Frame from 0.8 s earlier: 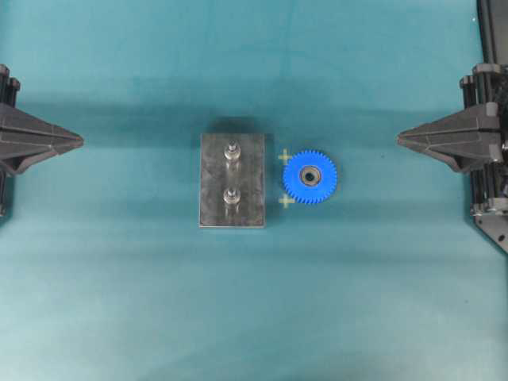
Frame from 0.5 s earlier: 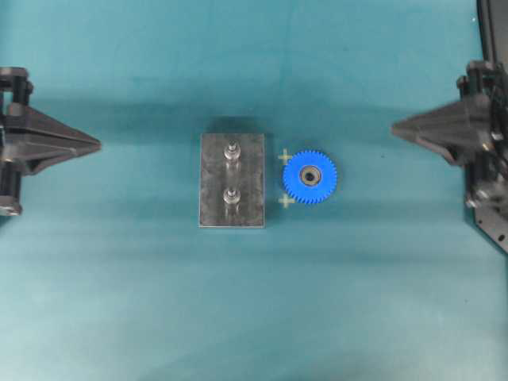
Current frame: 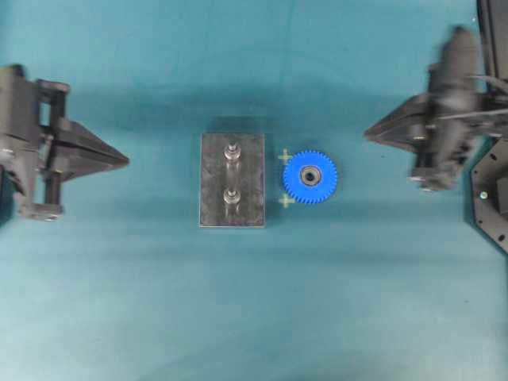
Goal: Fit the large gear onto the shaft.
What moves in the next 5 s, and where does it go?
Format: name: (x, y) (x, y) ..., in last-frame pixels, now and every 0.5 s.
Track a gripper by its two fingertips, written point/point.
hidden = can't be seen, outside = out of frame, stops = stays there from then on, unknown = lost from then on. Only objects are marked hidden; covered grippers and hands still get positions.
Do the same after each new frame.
large blue gear: (310, 177) (310, 177) (310, 177) (310, 177) (310, 177) (298, 170) (270, 151) (251, 140) (243, 142) (235, 143) (232, 146)
robot's left gripper: (125, 160)/(125, 162) (141, 172)/(141, 174) (149, 167)/(149, 168) stops
robot's right gripper: (374, 134)/(374, 133) (336, 147)/(338, 140) (313, 170)/(325, 128) (313, 174)/(325, 133) (309, 177)/(321, 138) (313, 168)/(319, 147) (285, 143)/(291, 120) (246, 132)/(253, 108) (235, 136)/(241, 113) (235, 135)/(241, 112) (234, 140)/(243, 106)

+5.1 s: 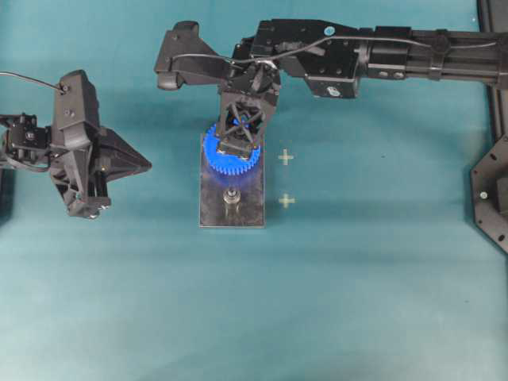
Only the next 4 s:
robot's left gripper: (149, 164)/(150, 166) (149, 164)/(150, 166) (149, 164)/(150, 166) (148, 165)/(148, 166) (152, 164)/(152, 166) (153, 170)/(153, 172) (156, 172)/(156, 174) (155, 179)/(155, 181) (155, 180)/(155, 181)
robot's right gripper: (234, 140)/(242, 106) (230, 157)/(238, 123) (232, 161)/(239, 127) (239, 155)/(246, 120) (271, 156)/(277, 118) (302, 169)/(305, 130) (333, 175)/(335, 135) (336, 182)/(338, 142) (340, 184)/(341, 145)

